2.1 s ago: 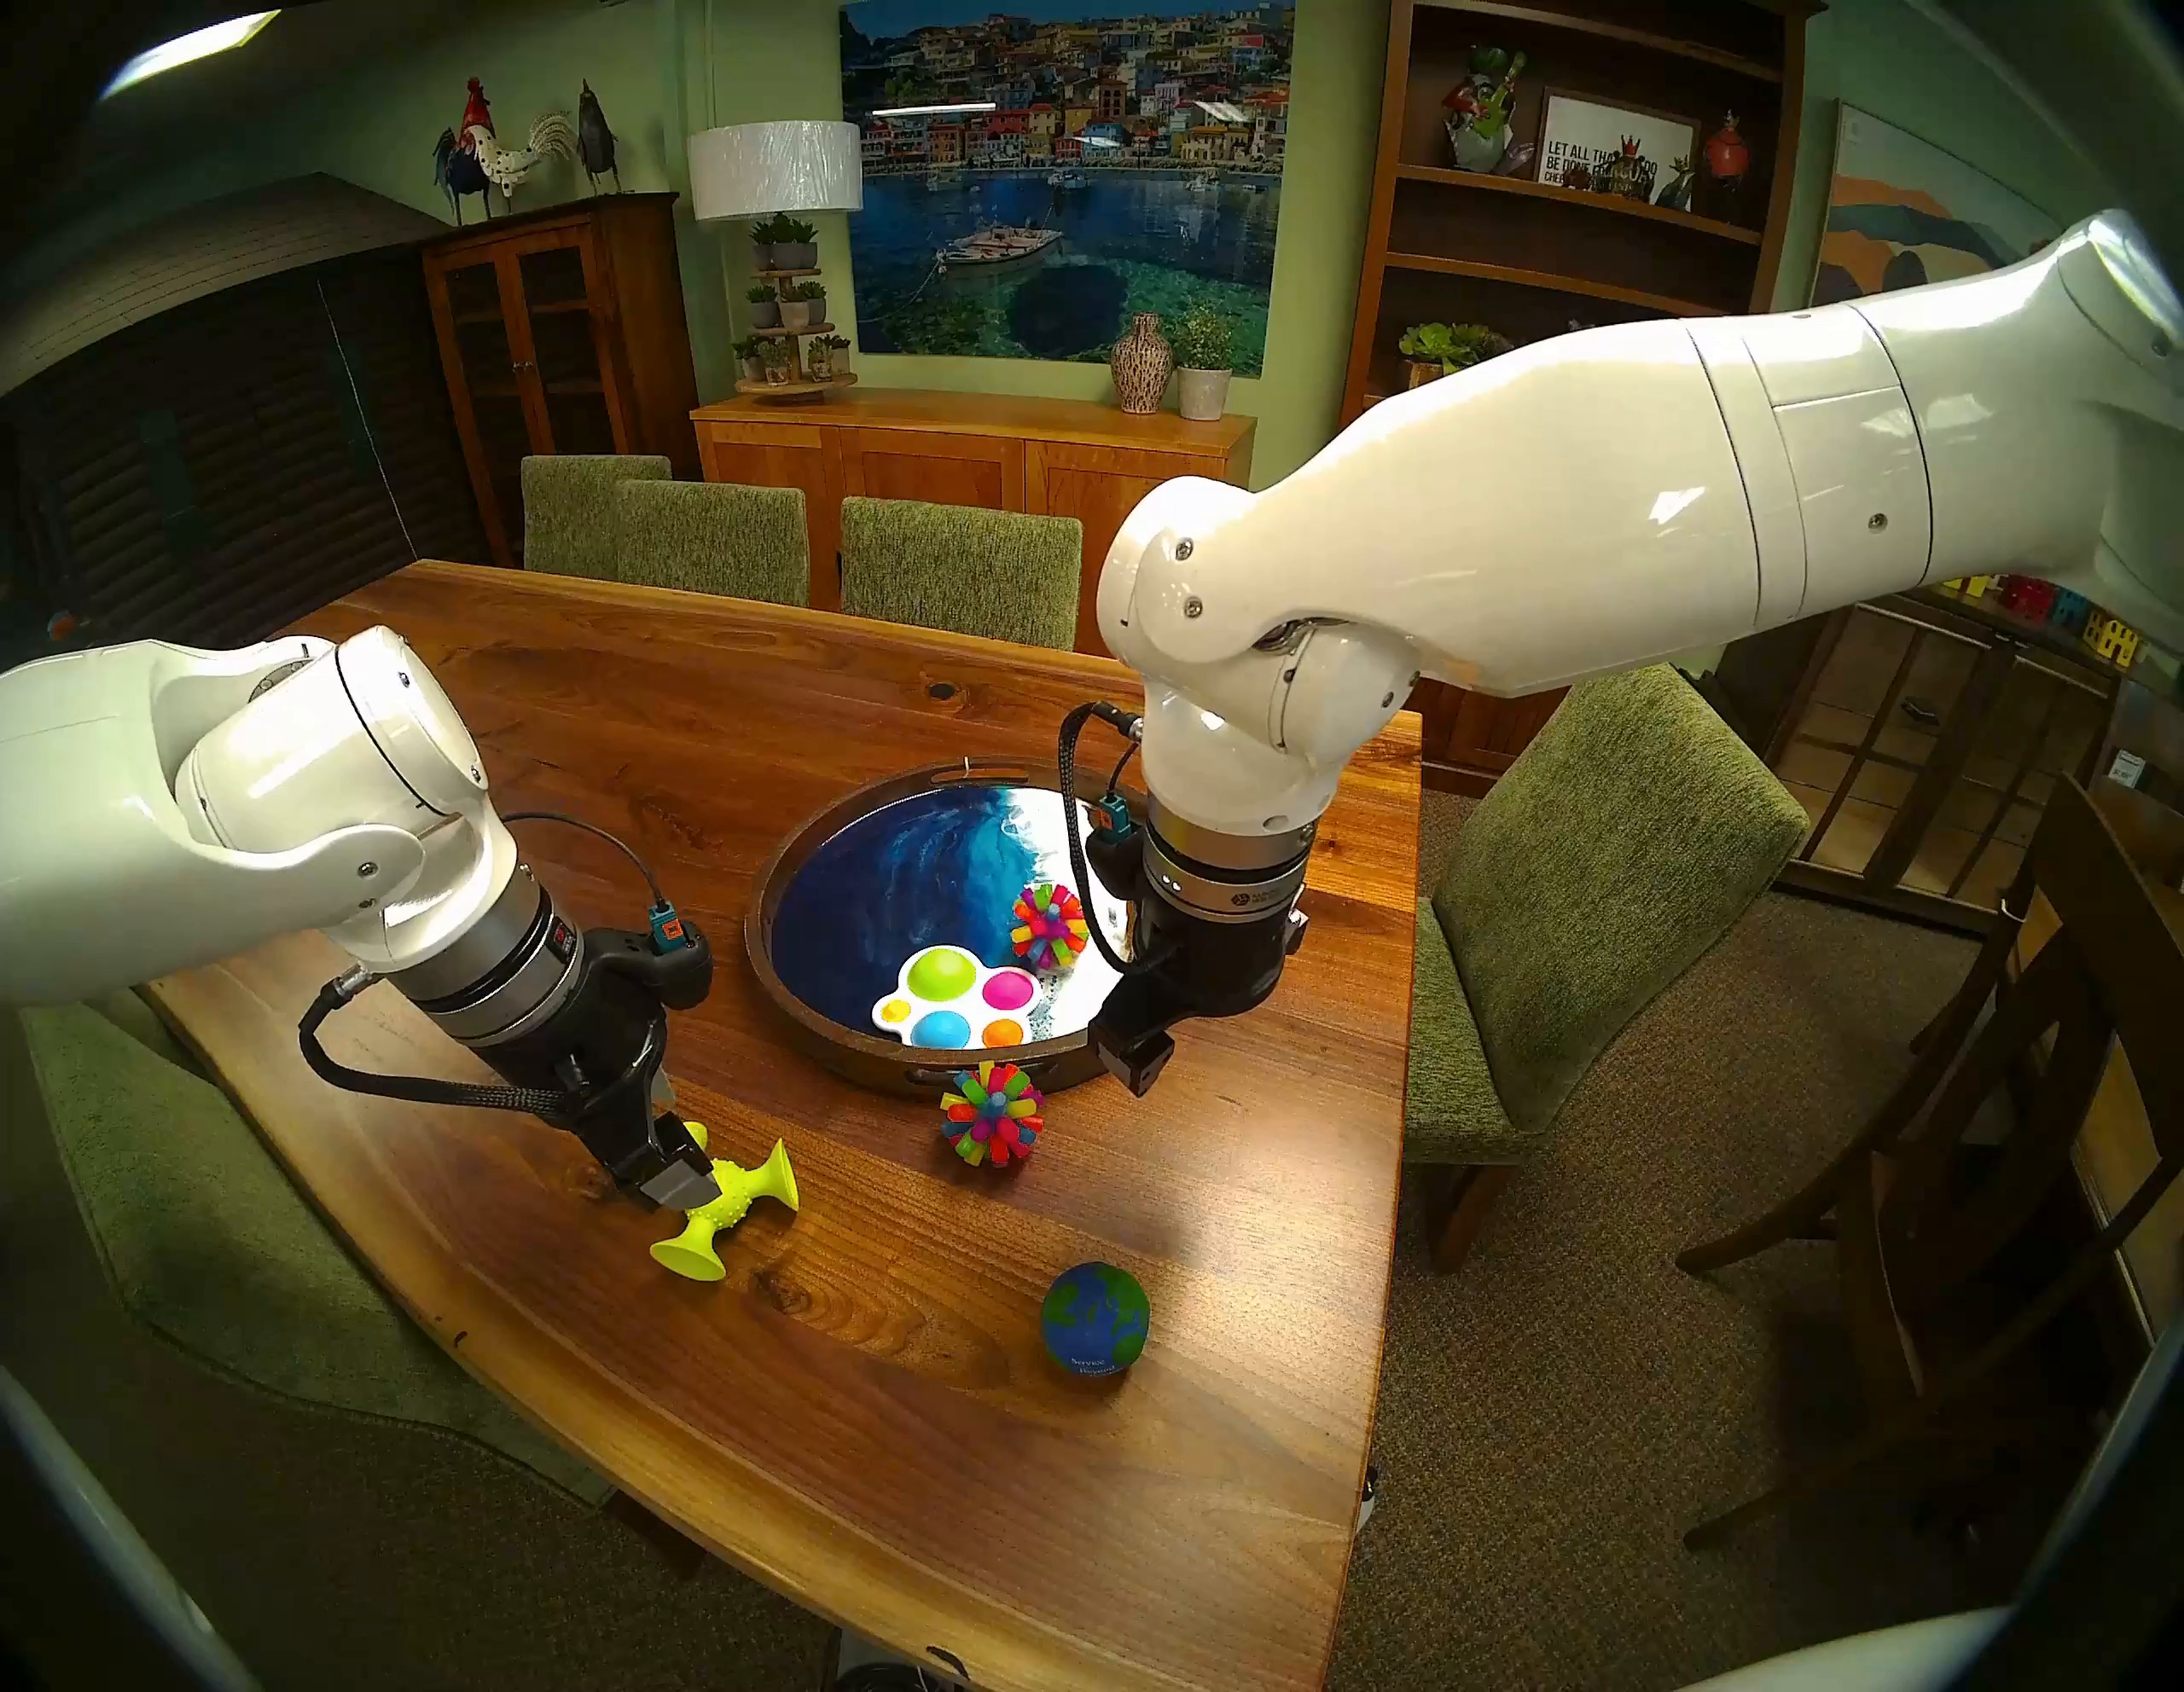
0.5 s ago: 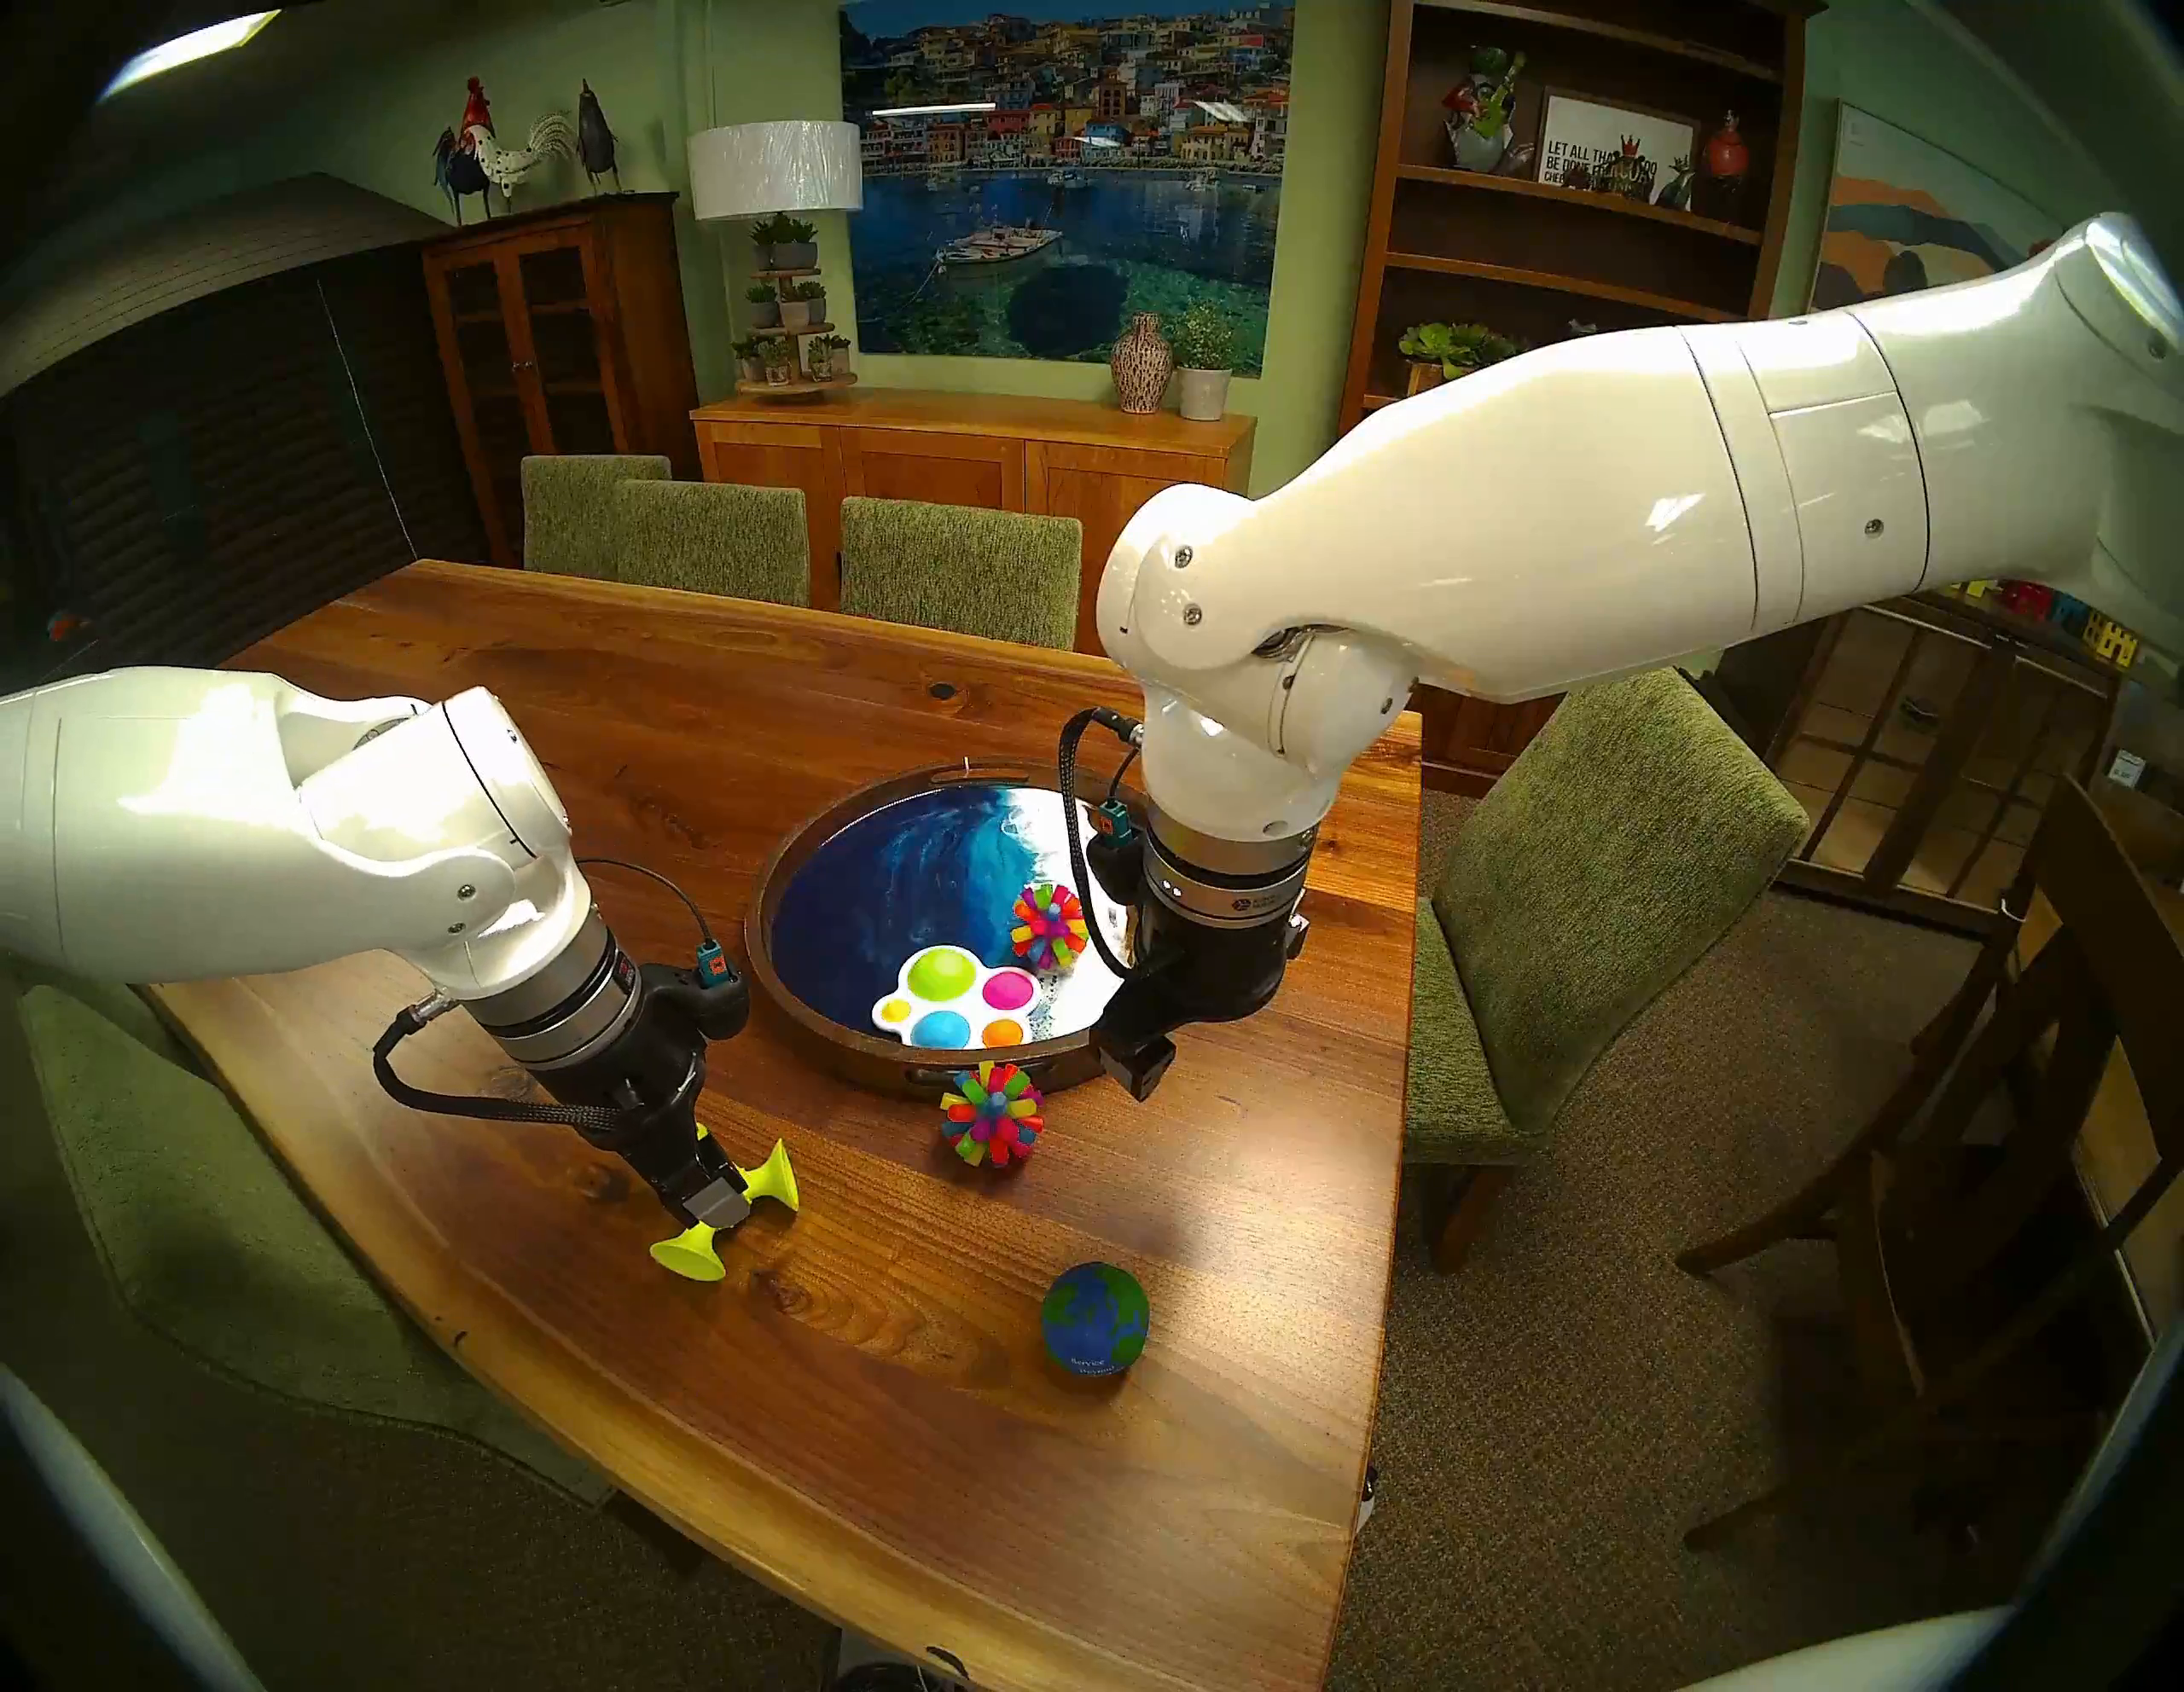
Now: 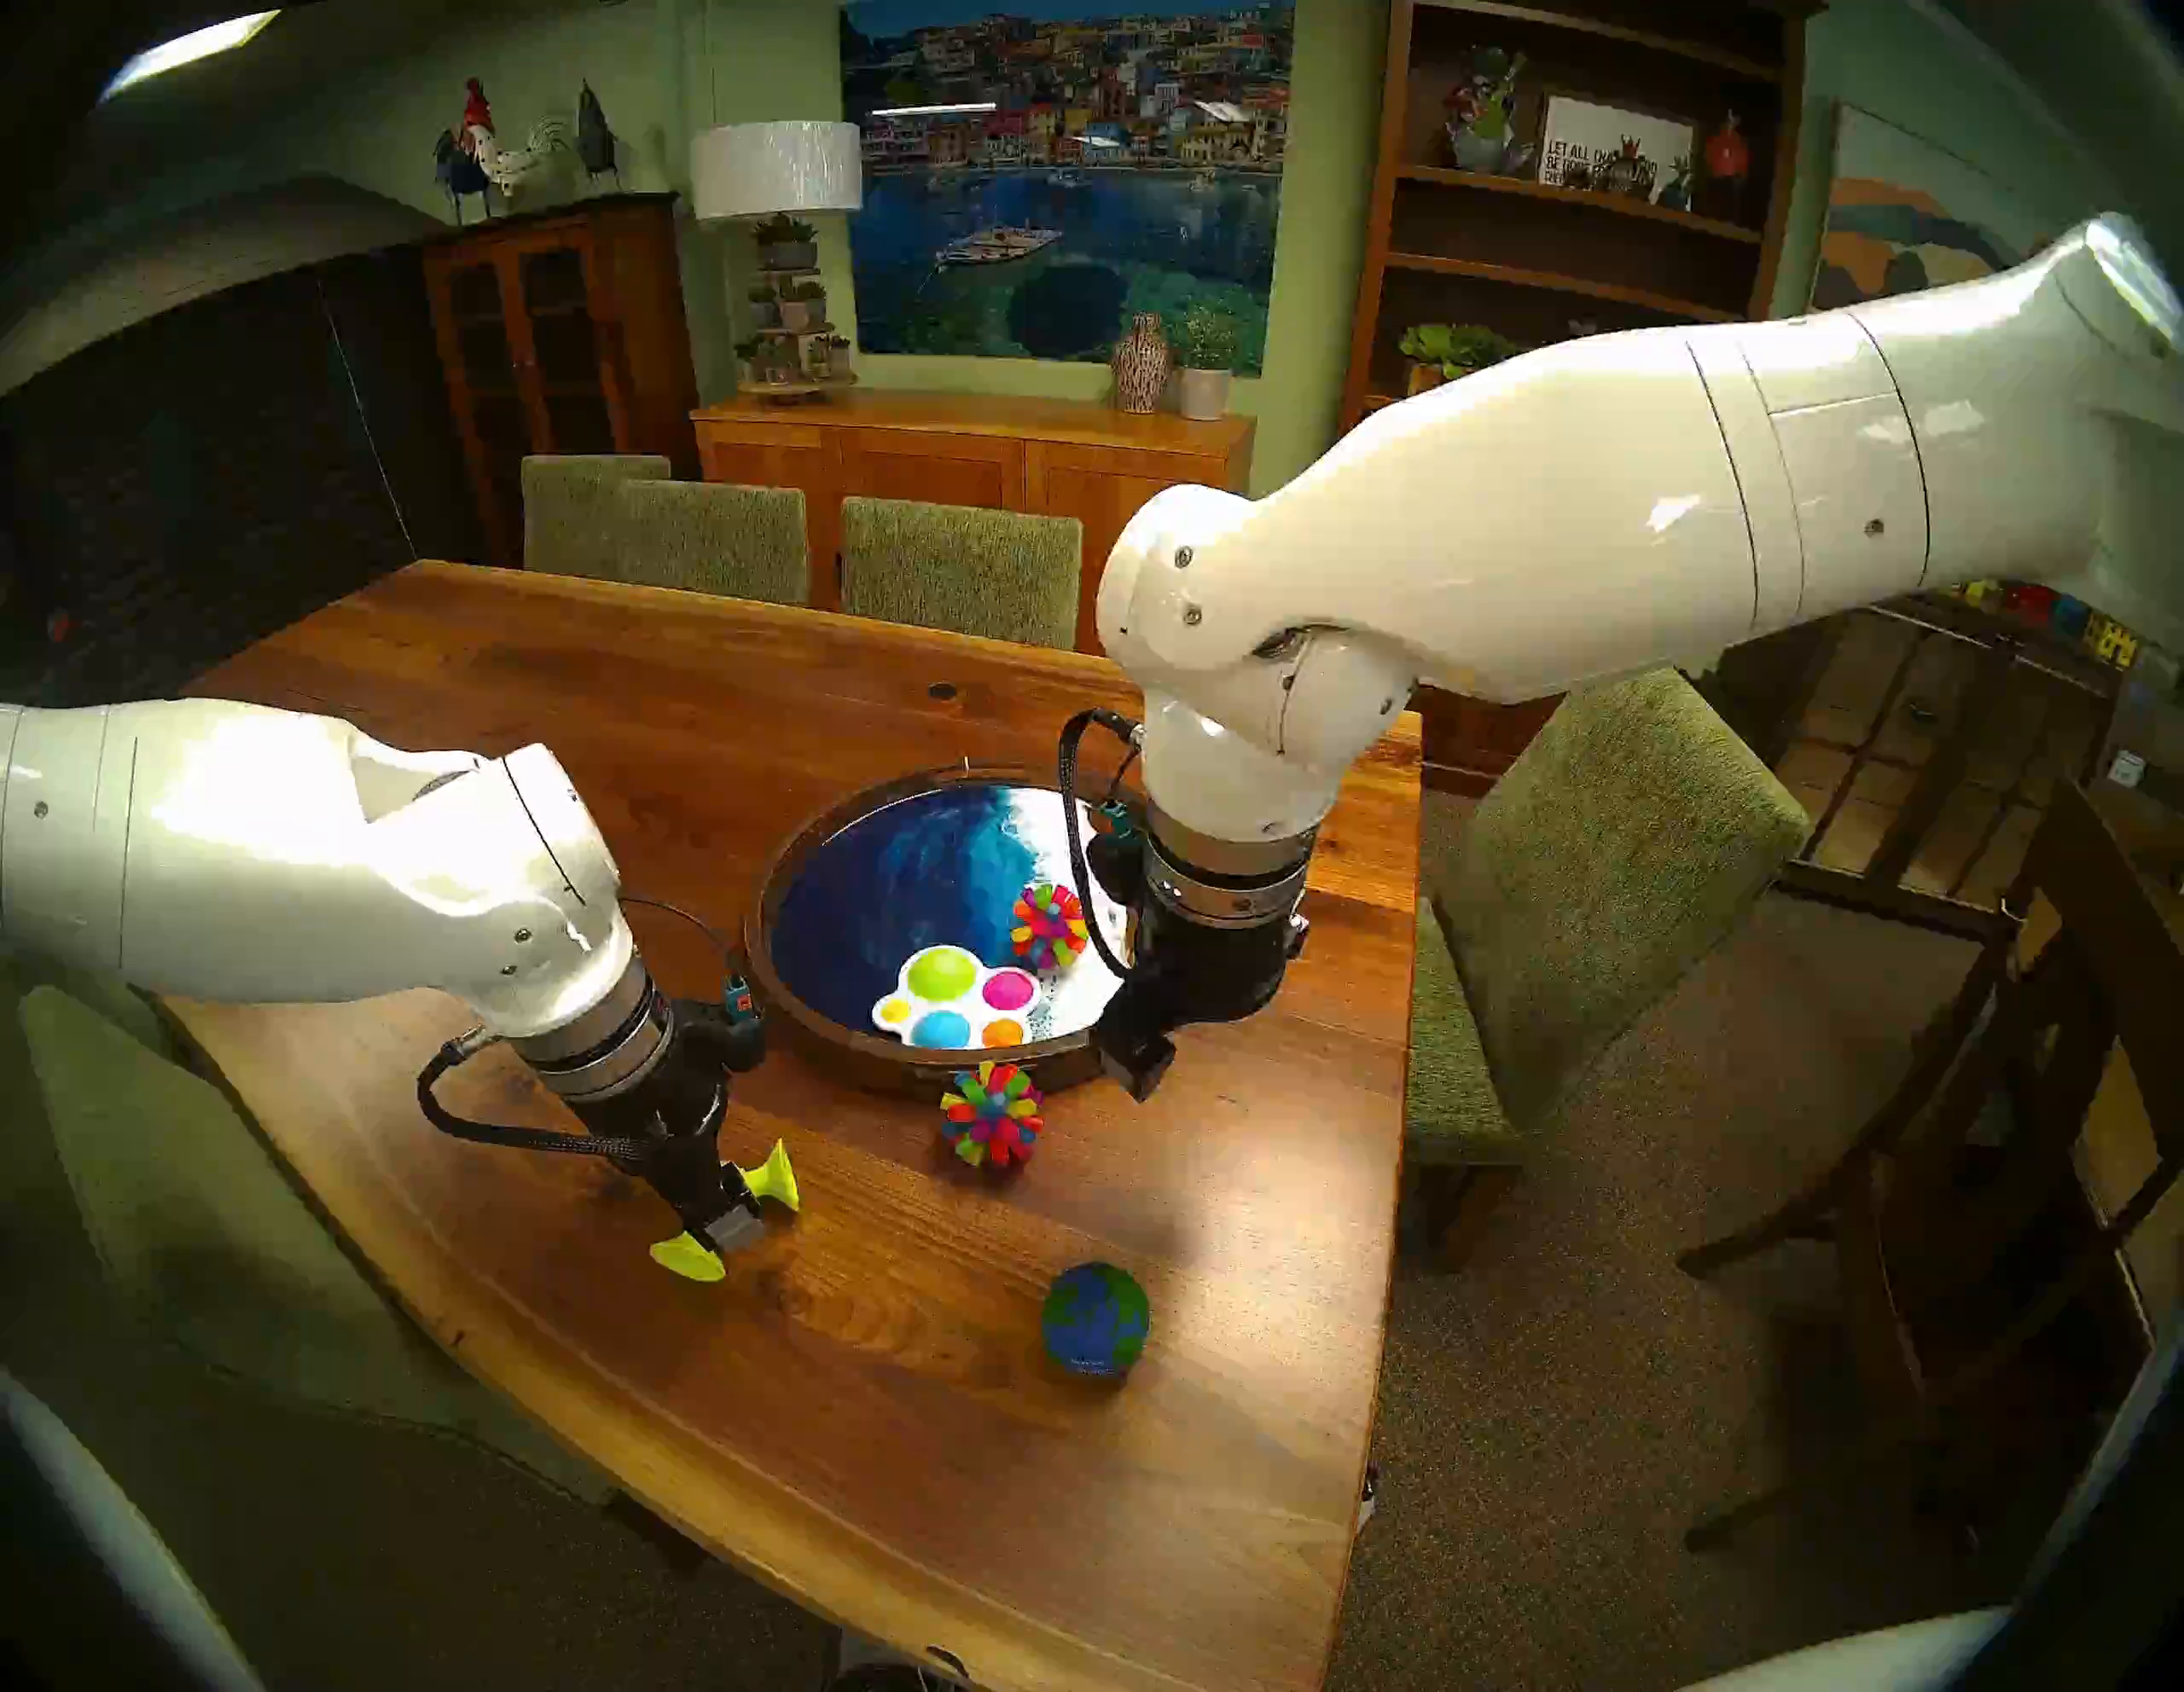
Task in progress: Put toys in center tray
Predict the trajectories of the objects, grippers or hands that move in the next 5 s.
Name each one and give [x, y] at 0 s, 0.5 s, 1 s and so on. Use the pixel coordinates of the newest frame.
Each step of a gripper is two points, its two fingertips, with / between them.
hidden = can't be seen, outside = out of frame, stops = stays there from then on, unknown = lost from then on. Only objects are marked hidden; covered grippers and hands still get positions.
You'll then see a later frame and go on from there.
yellow-green suction cup toy: [720, 1201] [706, 1218] [734, 1156] [737, 1040] [788, 1011] [840, 981] [853, 962] [867, 955] stops
robot's left gripper: [686, 1125]/[732, 1207] [715, 1159]/[728, 1184] [742, 1091]/[745, 1095] [746, 976]/[749, 978] [793, 929]/[795, 931] [854, 916]/[856, 918] [860, 901]/[863, 902] [816, 916]/[879, 954] [825, 972]/[878, 1019] [857, 999]/[897, 1064] [854, 1016]/[881, 1110]

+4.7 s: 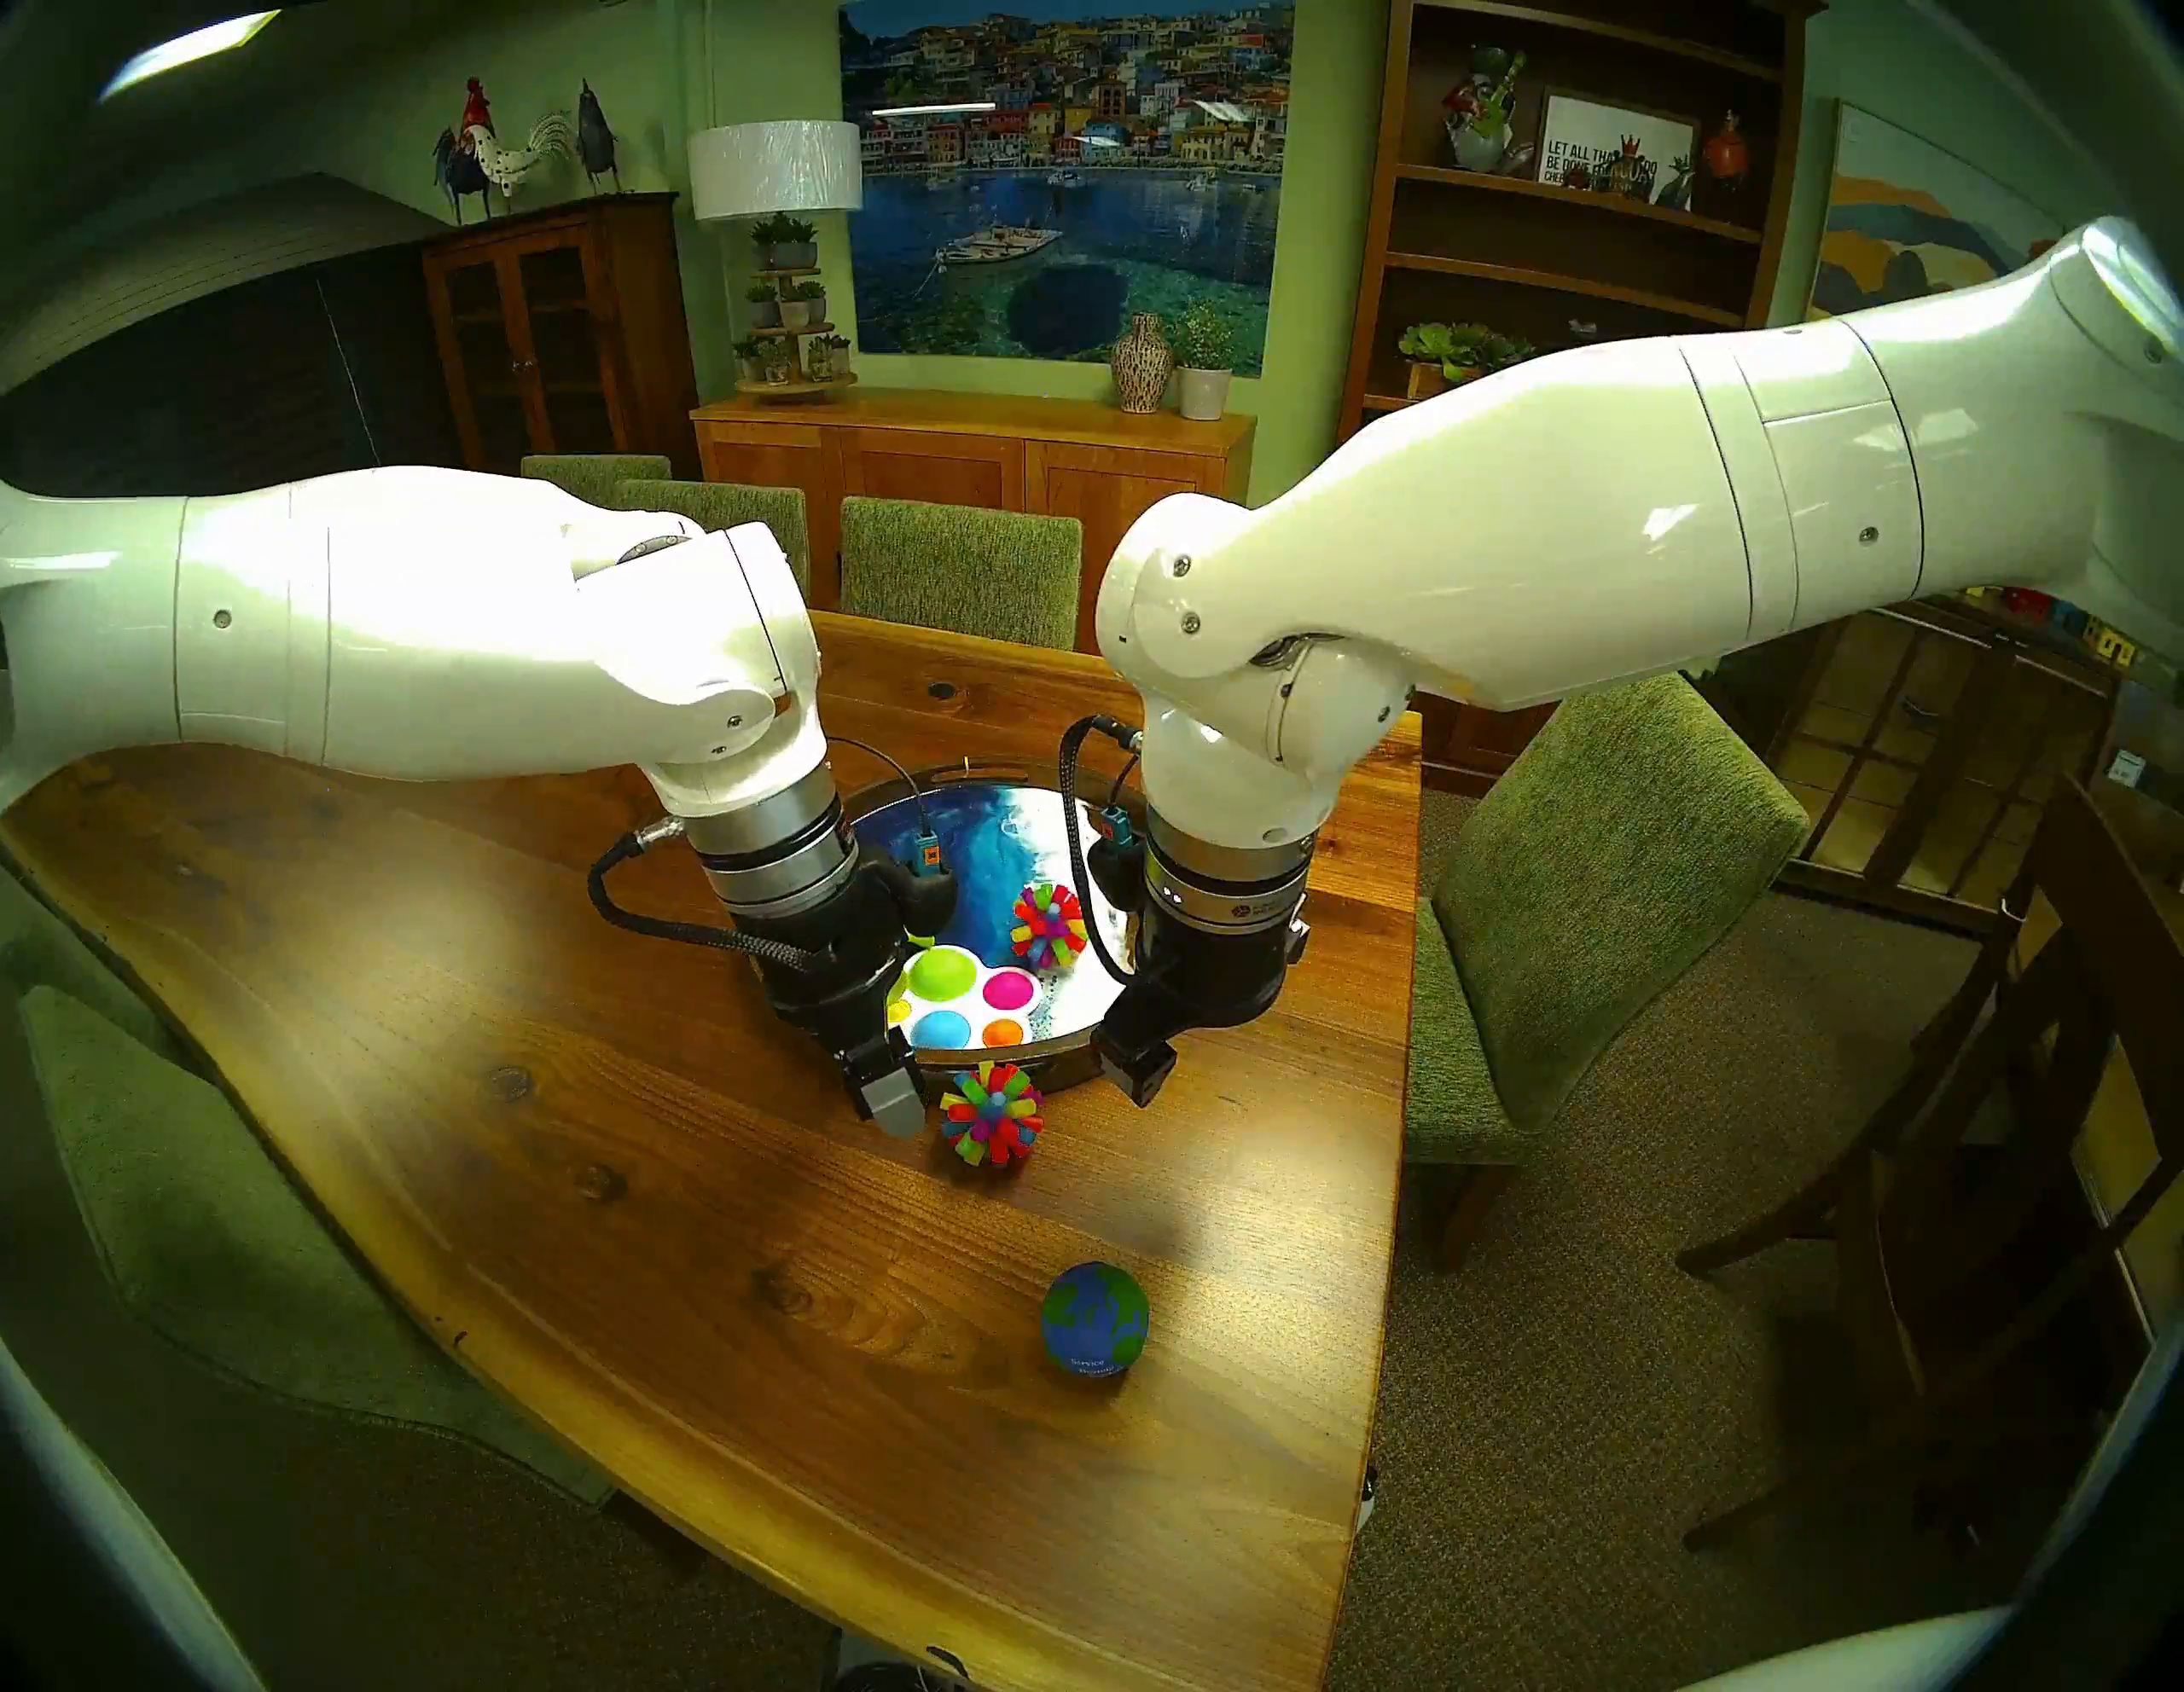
multicolored spiky ball: [990, 1112] [990, 1112] [990, 1112] [990, 1112] [1000, 1112] [1019, 1119] [1013, 1110] [989, 1040] [969, 962] [973, 933] [1007, 969]
robot's left gripper: [859, 1014]/[891, 1092] [860, 1003]/[891, 1098] [893, 1022]/[938, 1104] [923, 1028]/[969, 1110] [942, 1058]/[989, 1142] [948, 1082]/[994, 1171] [949, 1114]/[953, 1121] [923, 1046]/[925, 1049] [903, 947]/[906, 949] [896, 921]/[898, 922] [879, 930]/[938, 986]

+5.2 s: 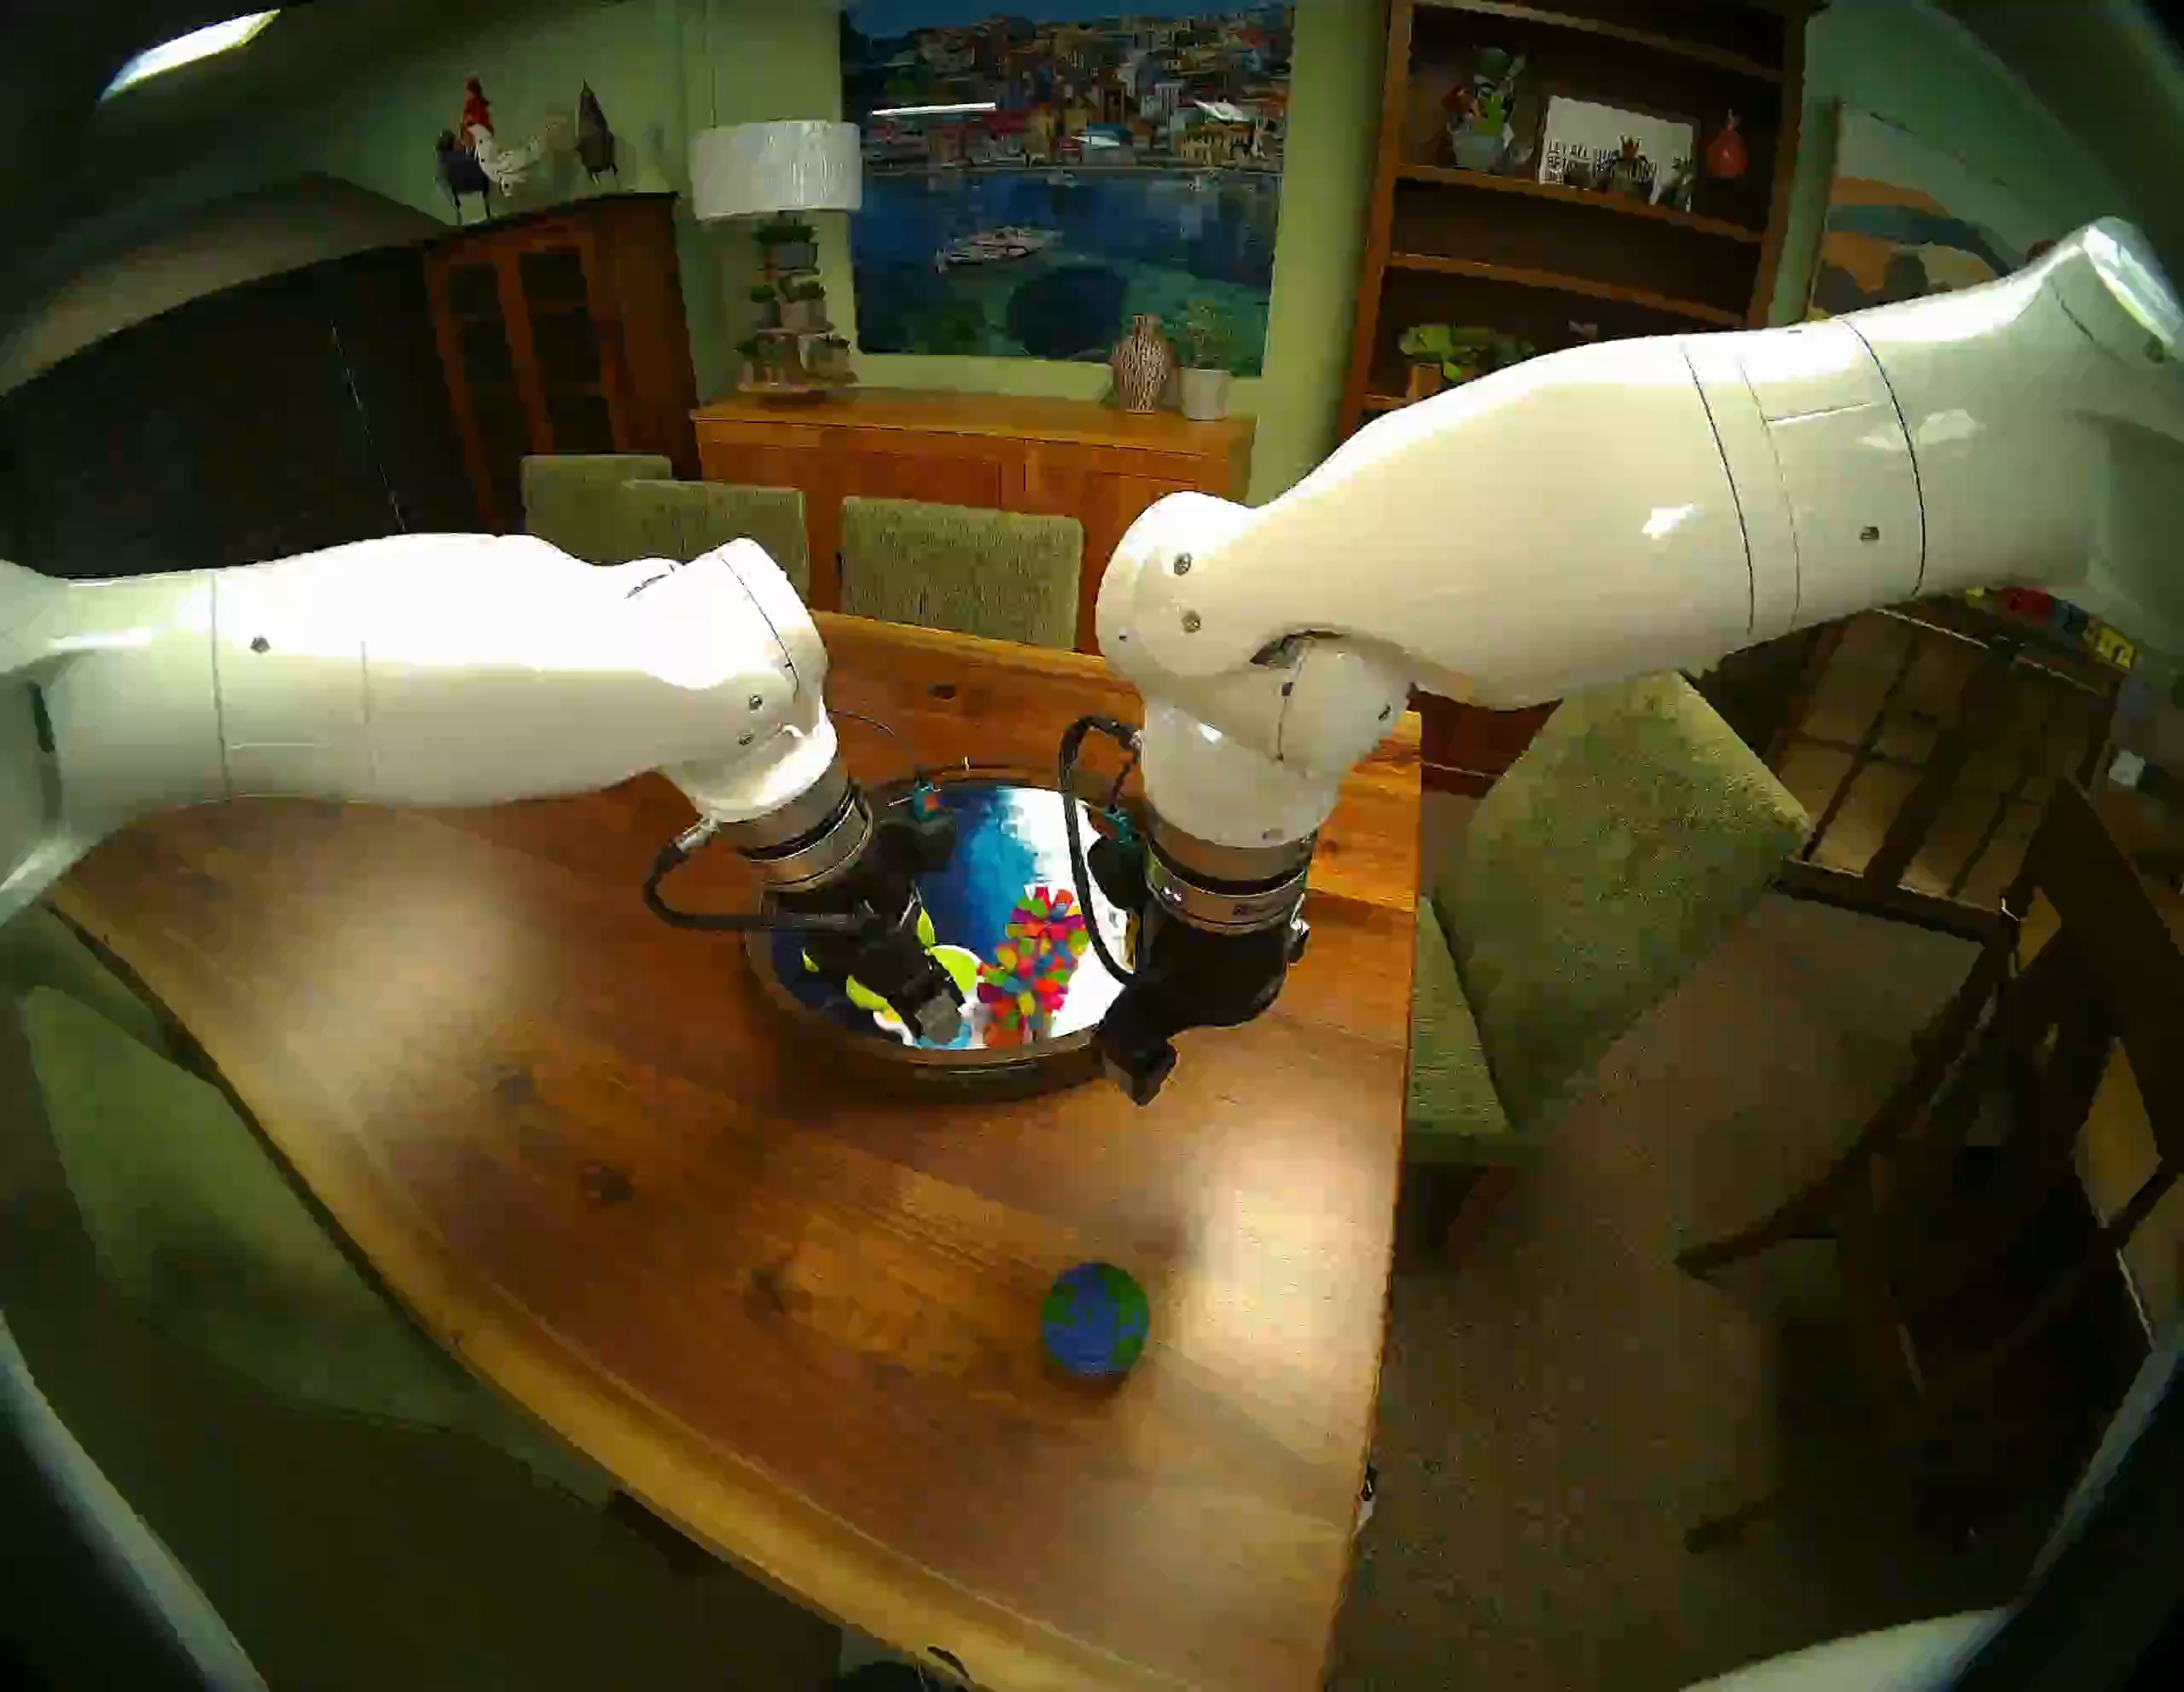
multicolored spiky ball: [1020, 993] [1109, 955] [1119, 955] [1119, 955] hidden hidden hidden hidden hidden [1119, 955] [1119, 955]
blue and green globe ball: [1092, 1317] [1092, 1317] [1092, 1317] [1092, 1317] [1092, 1317] [1092, 1317] [1092, 1317] [1096, 1318] [1101, 1251] [1097, 1079] [1071, 975]
robot's left gripper: [874, 942]/[931, 1005] [807, 1034]/[852, 1116] [748, 1019]/[795, 1103] [714, 1018]/[758, 1105] [696, 1014]/[736, 1104] stops
robot's right gripper: [1241, 984]/[1151, 1063] [1241, 984]/[1152, 1063] [1241, 984]/[1152, 1063] [1212, 1028]/[1126, 1118] [1149, 1126]/[1063, 1229] [1152, 1172]/[1062, 1273] [1147, 1210]/[1058, 1304] [1133, 1250]/[1046, 1338] [1108, 1241]/[1087, 1263] [1092, 1034]/[1072, 1050] [1070, 931]/[1052, 942]

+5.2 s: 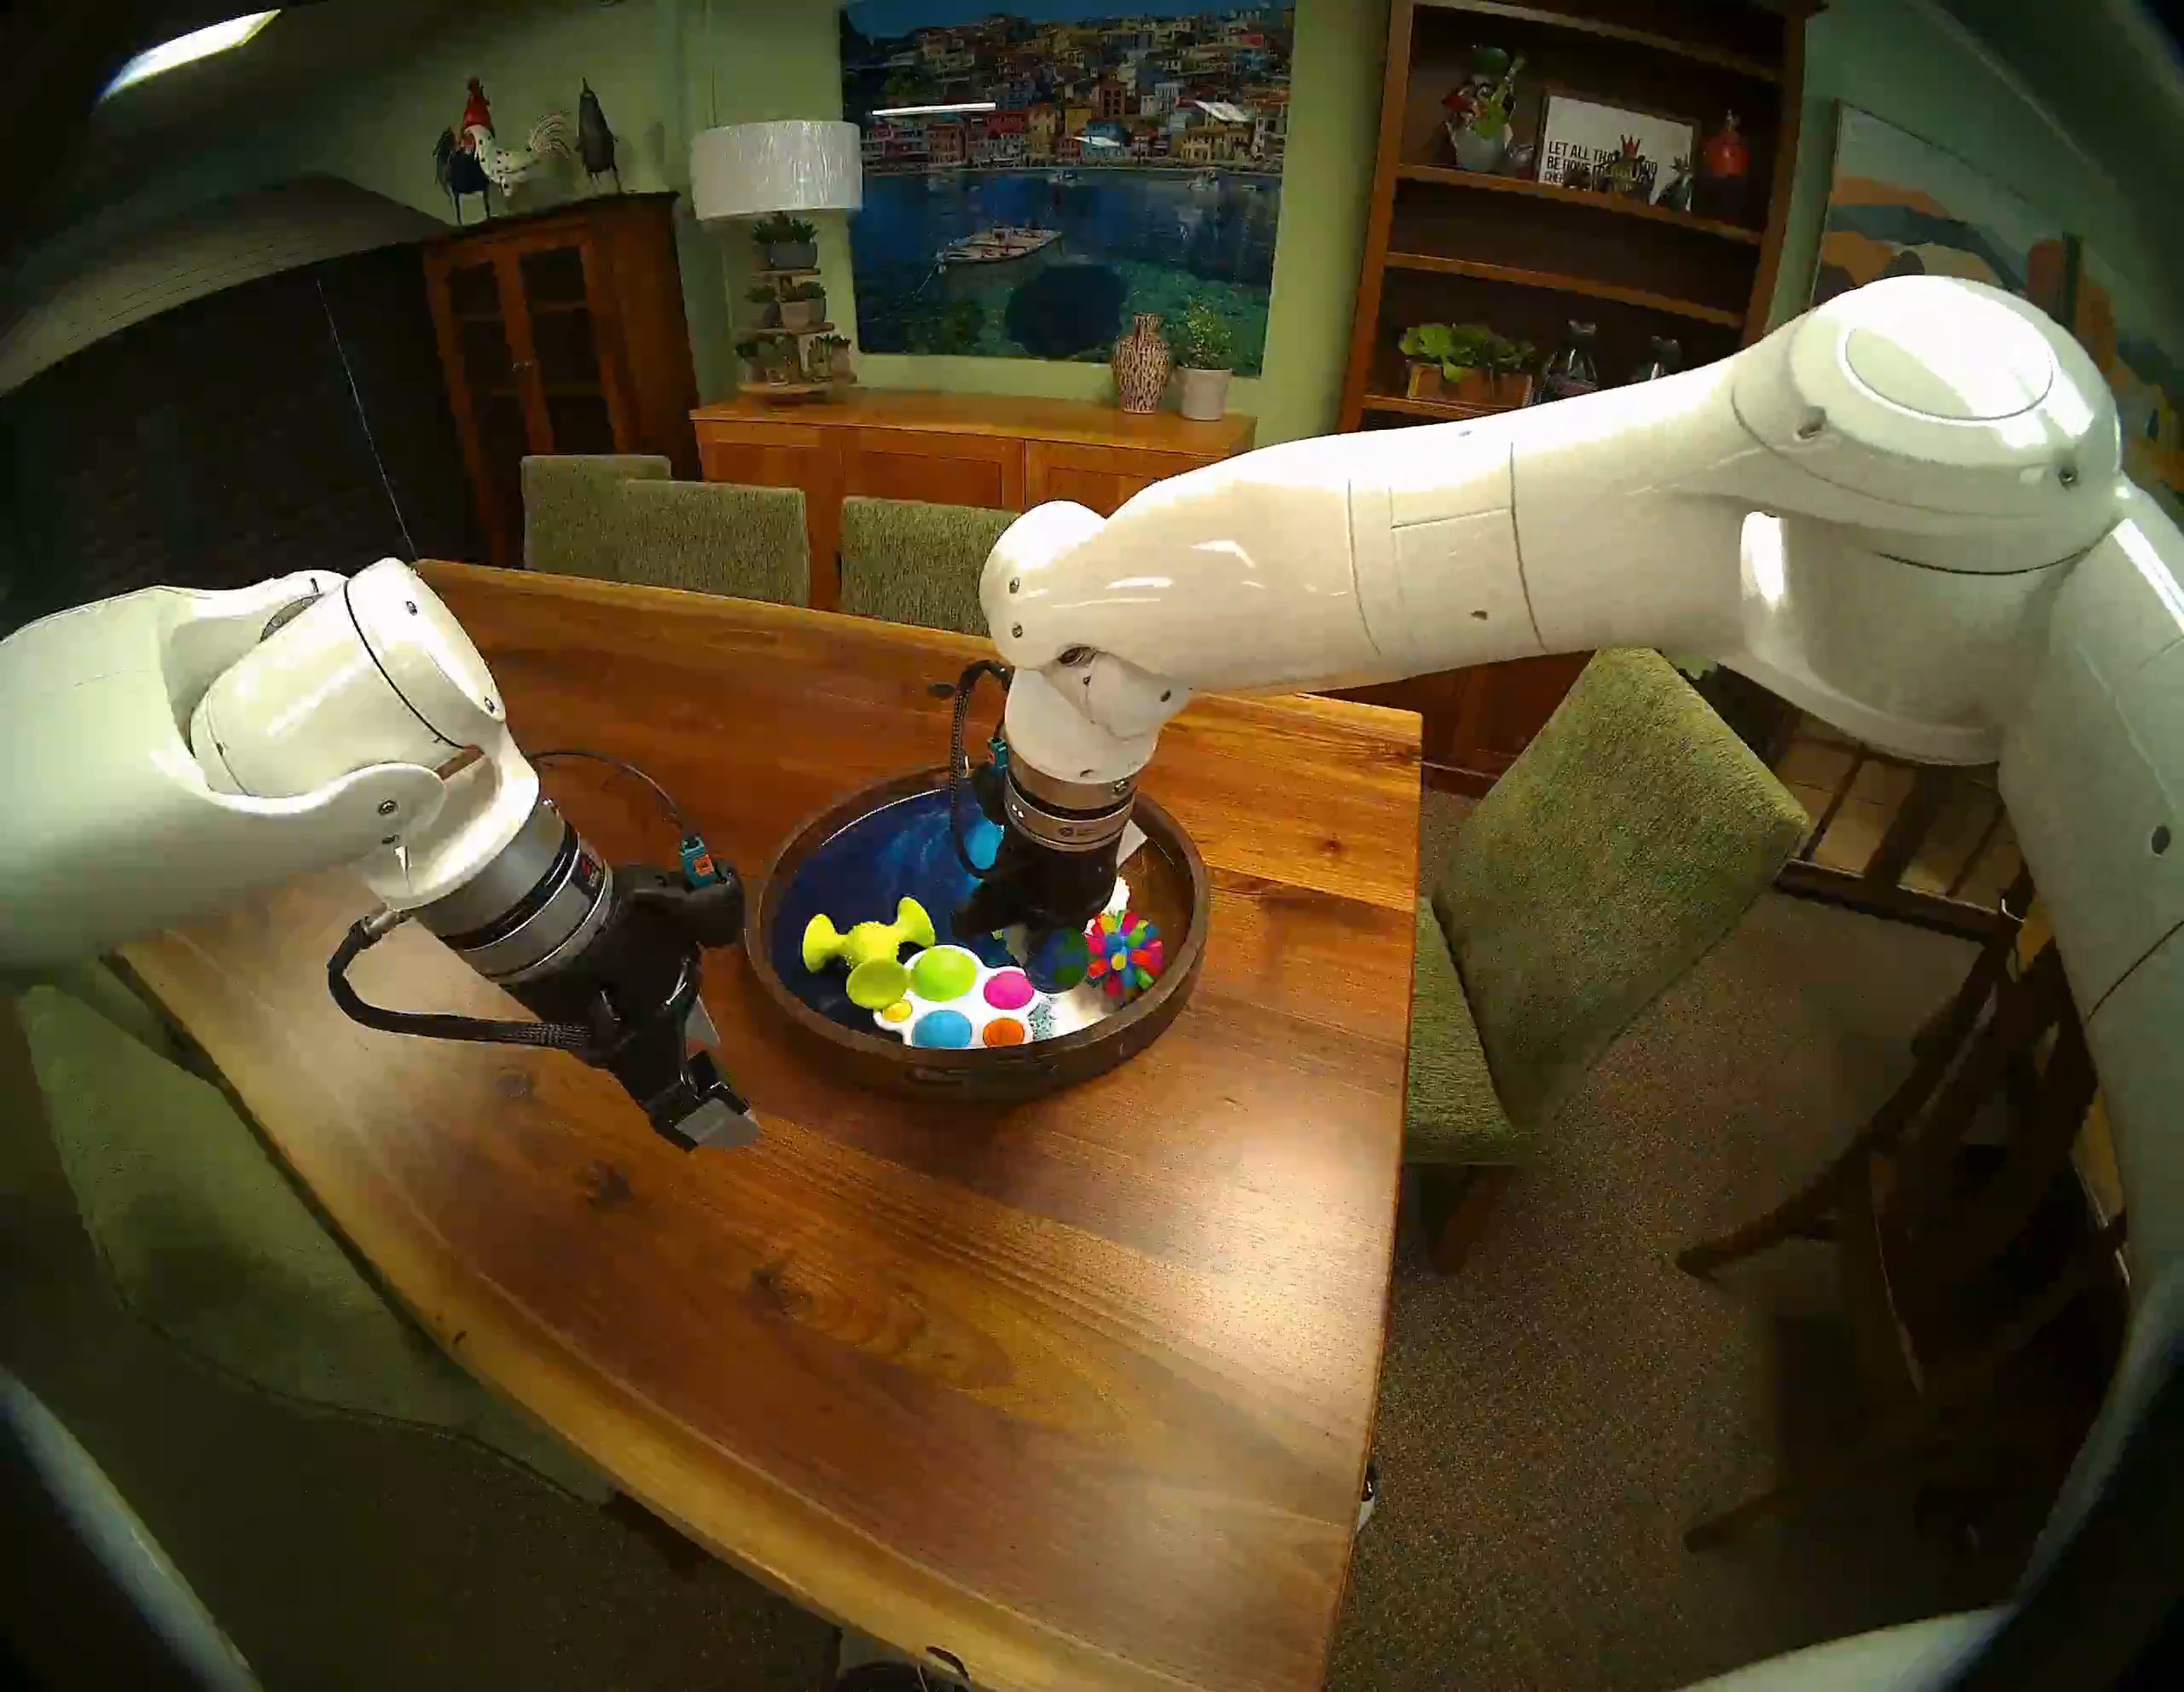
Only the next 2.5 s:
blue and green globe ball: [1054, 952] [1016, 963] [977, 973] stops
robot's right gripper: [1049, 922]/[1031, 932] [1010, 922]/[976, 938] [1039, 885]/[950, 925] [1074, 876]/[989, 919] [1102, 931]/[1018, 985] [1183, 1001]/[1103, 1069]

